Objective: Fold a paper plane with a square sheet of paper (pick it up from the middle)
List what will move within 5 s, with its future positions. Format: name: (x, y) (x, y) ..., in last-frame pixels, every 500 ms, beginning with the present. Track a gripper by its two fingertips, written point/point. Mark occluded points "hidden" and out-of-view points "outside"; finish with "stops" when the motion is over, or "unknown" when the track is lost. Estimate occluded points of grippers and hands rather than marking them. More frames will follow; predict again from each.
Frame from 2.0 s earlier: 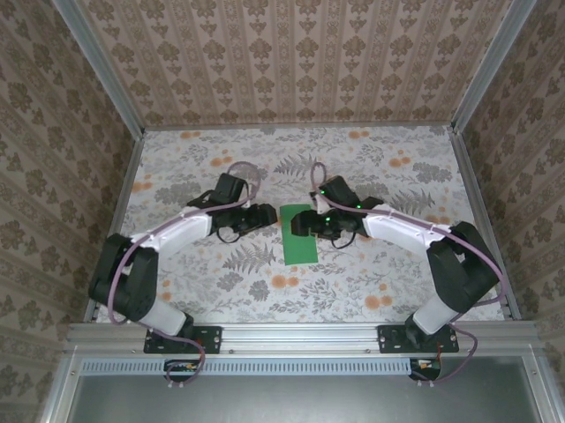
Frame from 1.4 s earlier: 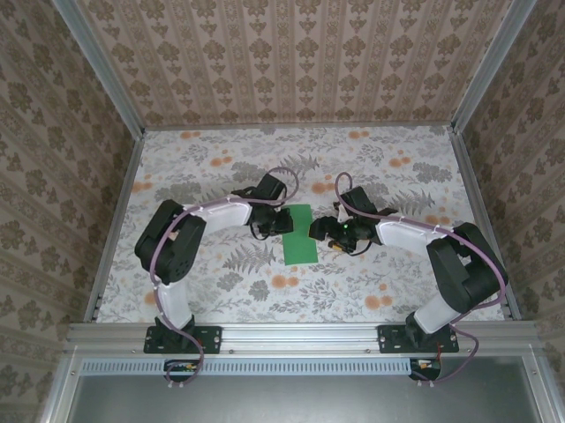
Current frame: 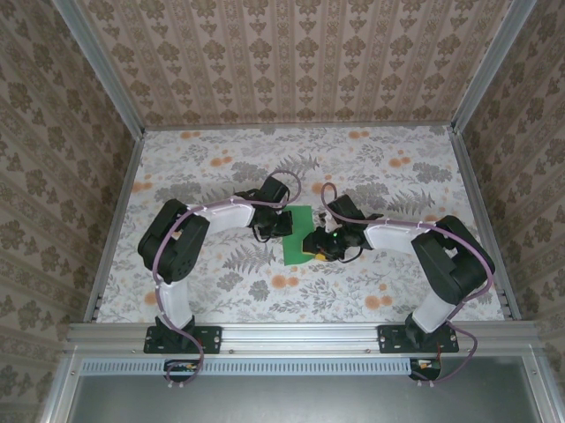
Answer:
robot's right gripper: (302, 252)/(311, 256) (307, 252)/(313, 256) (314, 257)/(315, 258) (314, 257)/(315, 257) (305, 247)/(306, 247) (300, 244)/(301, 244) stops

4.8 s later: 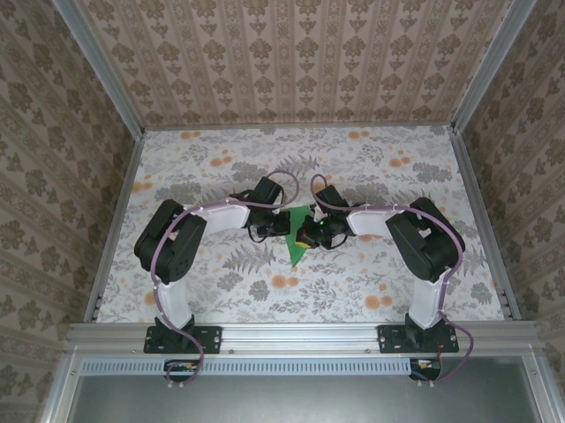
robot's left gripper: (287, 232)/(287, 232) (287, 232)/(287, 232) (283, 228)/(286, 228) (270, 228)/(275, 226) (286, 234)/(287, 234) (291, 238)/(291, 238) (290, 240)/(290, 240) (290, 240)/(290, 240) (293, 236)/(295, 236) (299, 255)/(300, 255) (300, 254)/(301, 254)
robot's right gripper: (296, 243)/(296, 243) (296, 243)/(297, 244) (293, 242)/(298, 244) (288, 239)/(298, 244) (296, 244)/(298, 244) (297, 244)/(297, 244) (302, 238)/(303, 238) (307, 238)/(307, 238) stops

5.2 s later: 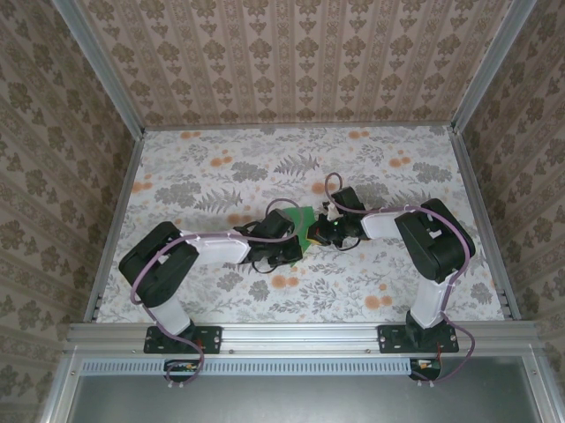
robot's left gripper: (299, 256)/(299, 256) (298, 258)/(298, 258) (294, 270)/(294, 270) (291, 255)/(291, 255) (293, 258)/(293, 258) (293, 258)/(293, 258) (293, 259)/(293, 258) (293, 259)/(293, 259) (284, 258)/(284, 258) (284, 259)/(284, 259) (283, 271)/(283, 271)
robot's right gripper: (307, 239)/(308, 239) (307, 239)/(308, 239) (308, 239)/(308, 240) (307, 240)/(308, 240) (307, 239)/(308, 239) (303, 243)/(304, 244) (300, 252)/(300, 252) (318, 233)/(318, 233) (305, 235)/(306, 235) (296, 245)/(297, 245) (297, 244)/(297, 245)

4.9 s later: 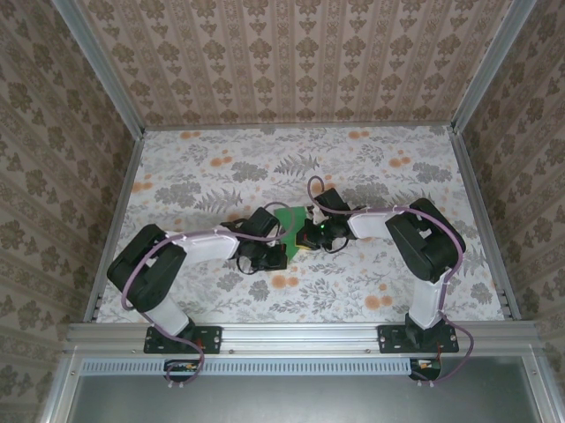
green paper: (291, 232) (293, 232) (293, 232) (293, 232) (293, 232) (293, 232) (293, 231) (292, 230) (305, 221) (316, 217) (321, 219)
robot's left gripper: (284, 267)/(284, 267) (281, 254)/(282, 254) (287, 238)/(288, 238) (281, 243)/(281, 243) (281, 244)/(281, 244) (281, 244)/(281, 244) (281, 244)/(281, 244) (280, 243)/(280, 243) (273, 230)/(286, 228) (260, 220)/(287, 220) (279, 219)/(302, 230)
robot's right gripper: (297, 244)/(297, 245) (299, 240)/(300, 241) (309, 224)/(321, 231) (309, 231)/(320, 238) (307, 233)/(315, 239) (305, 232)/(312, 237) (299, 228)/(304, 232) (297, 232)/(299, 235) (306, 228)/(306, 228) (318, 219)/(318, 219) (321, 225)/(321, 225)

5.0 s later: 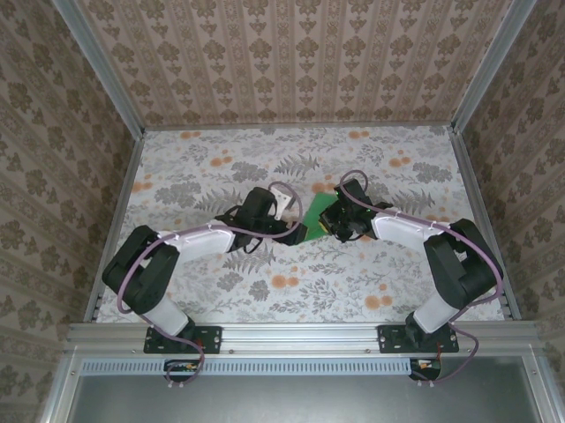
green paper: (321, 219) (321, 219) (323, 222) (326, 226) (328, 230) (328, 234) stops
robot's left gripper: (279, 219)/(303, 230) (295, 226)/(310, 242) (302, 229)/(309, 238) (306, 231)/(308, 234) (310, 236)/(311, 237) (314, 245)/(314, 246) (314, 245)/(317, 246) (312, 236)/(318, 240) (311, 227)/(317, 229) (318, 233)/(320, 233) (321, 237)/(321, 237)
robot's right gripper: (321, 225)/(321, 225) (322, 225)/(322, 225) (321, 222)/(322, 225) (323, 212)/(334, 227) (339, 210)/(352, 224) (330, 225)/(339, 232) (328, 229)/(338, 236) stops

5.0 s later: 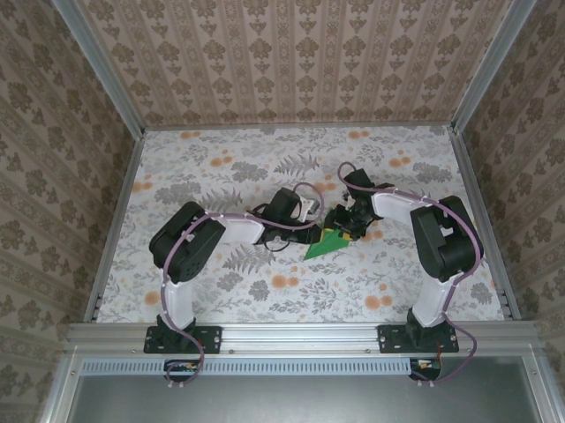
robot's left gripper: (321, 237)/(321, 237) (321, 238)/(321, 238) (319, 236)/(321, 236) (319, 242)/(321, 242) (318, 246)/(319, 246) (318, 245)/(318, 246) (317, 245)/(317, 245) stops
robot's right gripper: (328, 231)/(341, 238) (329, 233)/(342, 238) (329, 233)/(342, 239) (330, 233)/(342, 239) (330, 233)/(342, 239) (331, 233)/(342, 239) (331, 234)/(342, 239) (330, 233)/(342, 238) (330, 222)/(340, 226) (319, 234)/(320, 234) (324, 239)/(325, 239)

